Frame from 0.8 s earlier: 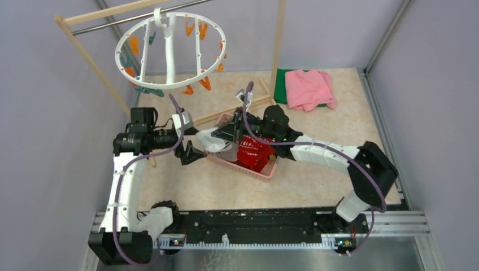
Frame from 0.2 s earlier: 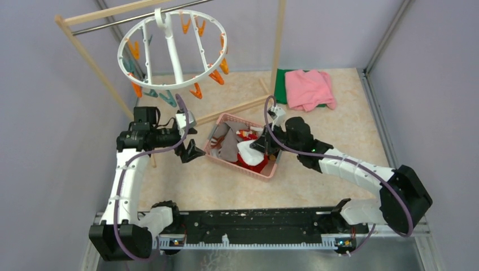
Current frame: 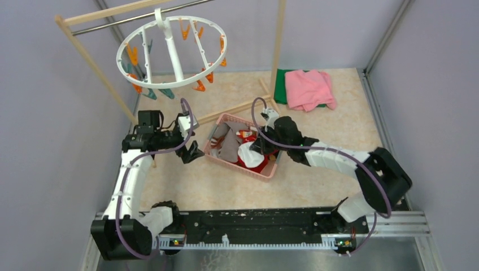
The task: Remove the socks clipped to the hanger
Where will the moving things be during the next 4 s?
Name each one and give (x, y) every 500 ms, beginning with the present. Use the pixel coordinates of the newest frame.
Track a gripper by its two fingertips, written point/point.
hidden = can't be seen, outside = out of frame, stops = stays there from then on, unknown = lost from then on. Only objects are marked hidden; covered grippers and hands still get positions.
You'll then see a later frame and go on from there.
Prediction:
robot's left gripper: (195, 135)/(204, 153) (191, 132)/(202, 146) (185, 130)/(200, 142) (182, 132)/(199, 138) (178, 132)/(197, 135) (181, 134)/(199, 138) (180, 128)/(198, 132) stops
robot's right gripper: (251, 146)/(251, 146) (250, 142)/(261, 140) (262, 122)/(284, 119) (323, 134)/(346, 141) (336, 133)/(357, 143) (334, 130)/(356, 139) (329, 126)/(351, 131) stops

